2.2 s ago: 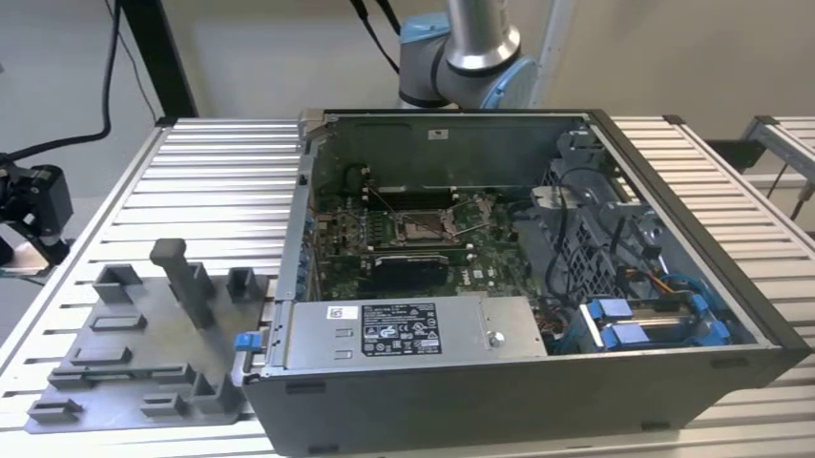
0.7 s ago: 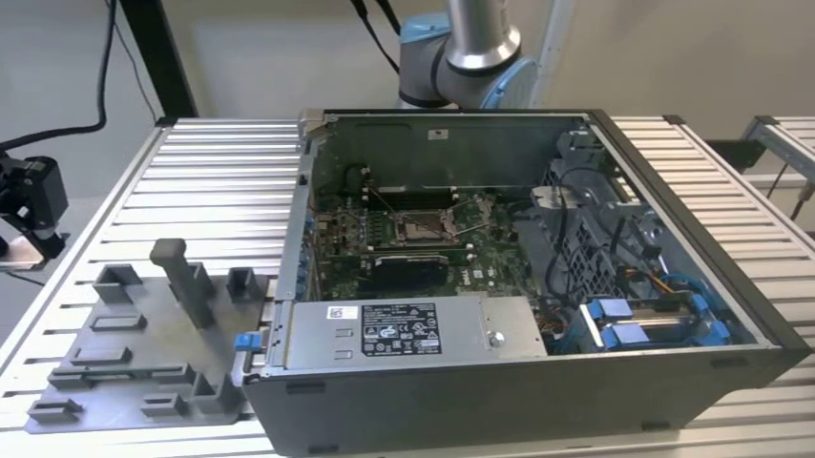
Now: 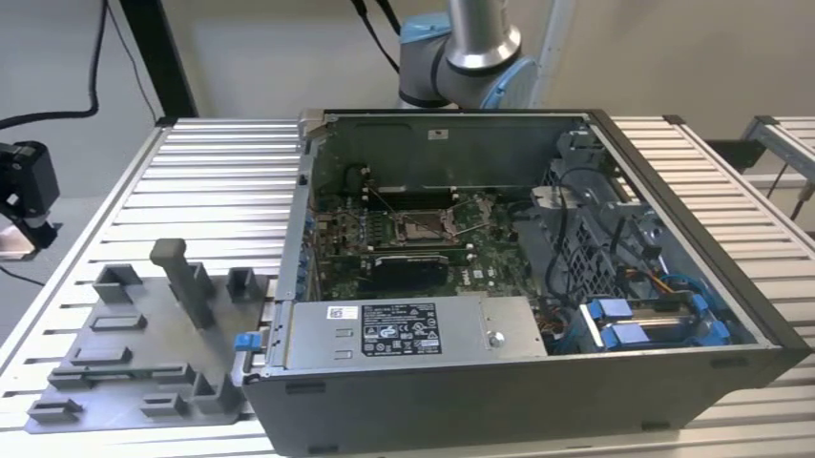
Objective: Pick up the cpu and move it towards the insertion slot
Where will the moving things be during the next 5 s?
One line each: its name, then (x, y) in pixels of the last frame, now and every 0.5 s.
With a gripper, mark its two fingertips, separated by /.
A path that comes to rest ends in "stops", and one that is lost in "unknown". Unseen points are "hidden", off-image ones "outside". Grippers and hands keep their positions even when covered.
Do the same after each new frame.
square CPU chip: (8, 244) (3, 239) (0, 232) (0, 220) hidden hidden hidden hidden (0, 193) (11, 192) (25, 191)
gripper: (29, 242)/(29, 242) (25, 237)/(25, 237) (18, 228)/(18, 228) (6, 214)/(6, 214) outside outside outside outside outside (15, 188)/(15, 188) (36, 187)/(36, 187)

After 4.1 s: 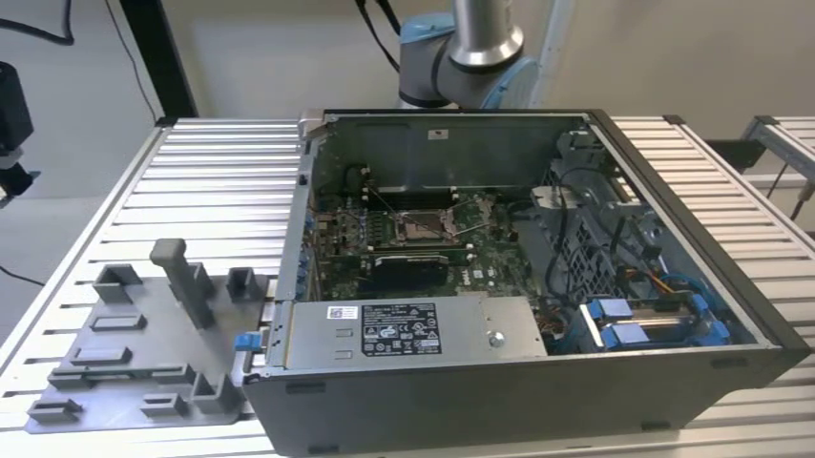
square CPU chip: (0, 193) (14, 192) (28, 191) (42, 189) (57, 188) (76, 188) (95, 187) (112, 187) (129, 186) (146, 186) (162, 186)
gripper: outside (20, 188)/(20, 188) (40, 187)/(40, 187) (59, 187)/(59, 187) (76, 186)/(76, 186) (94, 186)/(94, 186) (113, 185)/(113, 185) (130, 185)/(130, 185) (147, 185)/(147, 185) (163, 184)/(163, 184) (179, 184)/(179, 184)

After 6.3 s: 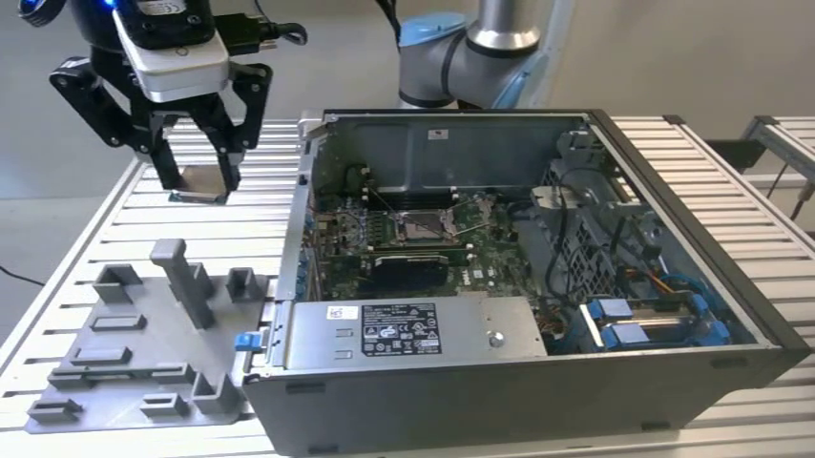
square CPU chip: (201, 184) (214, 184) (227, 184) (241, 183) (250, 186) (258, 188) (269, 191) (288, 189) (307, 188) (326, 186) (342, 184)
gripper: (215, 183)/(215, 183) (227, 183)/(227, 183) (239, 182)/(239, 182) (254, 182)/(254, 182) (266, 184)/(266, 184) (272, 188)/(272, 188) (279, 190)/(279, 190) (302, 189)/(302, 189) (325, 188)/(325, 188) (338, 187)/(338, 187) (350, 185)/(350, 185)

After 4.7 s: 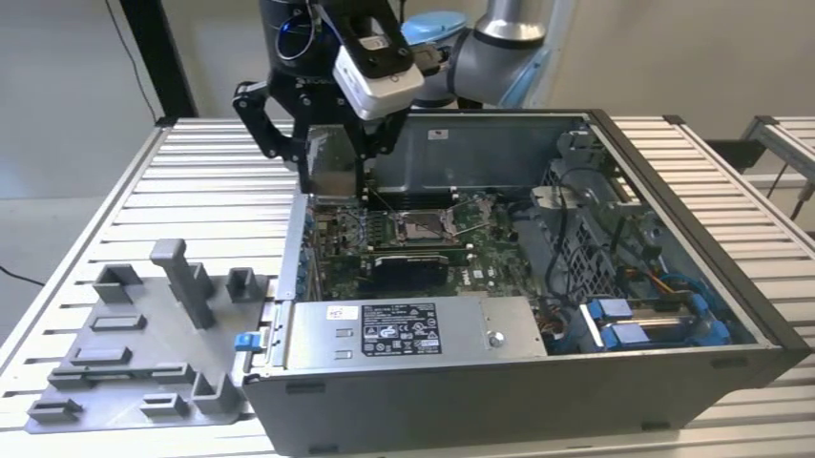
square CPU chip: (334, 186) (347, 183) (360, 180) (372, 176) (381, 172) (386, 169) (388, 168) (390, 166) stops
gripper: (343, 186)/(343, 186) (356, 184)/(356, 184) (369, 181)/(369, 181) (380, 177)/(380, 177) (388, 172)/(388, 172) (397, 169)/(397, 169) (397, 169)/(397, 169) (397, 167)/(397, 167) (397, 162)/(397, 162) stops

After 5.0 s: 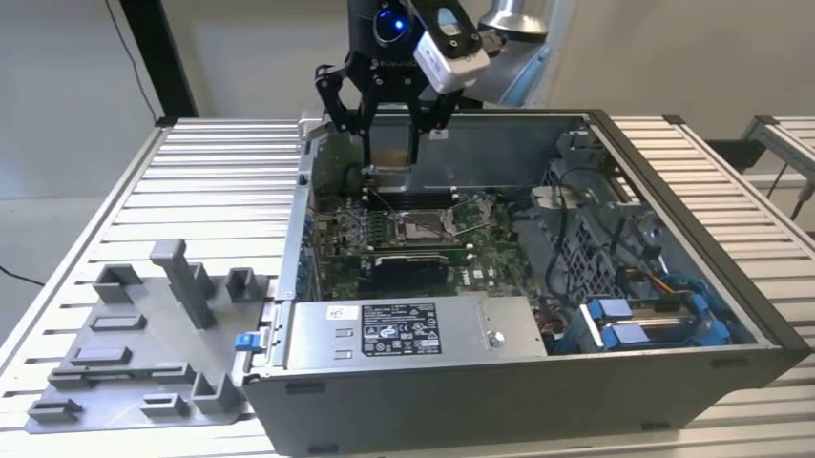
square CPU chip: (391, 160) (390, 156) (391, 151) (396, 145) (400, 140) (406, 135) (417, 133) (428, 133) (438, 134) (442, 135) (444, 136)
gripper: (396, 160)/(396, 160) (396, 157)/(396, 157) (395, 152)/(395, 152) (397, 147)/(397, 147) (403, 141)/(403, 141) (412, 139)/(412, 139) (422, 136)/(422, 136) (435, 134)/(435, 134) (444, 137)/(444, 137) stops

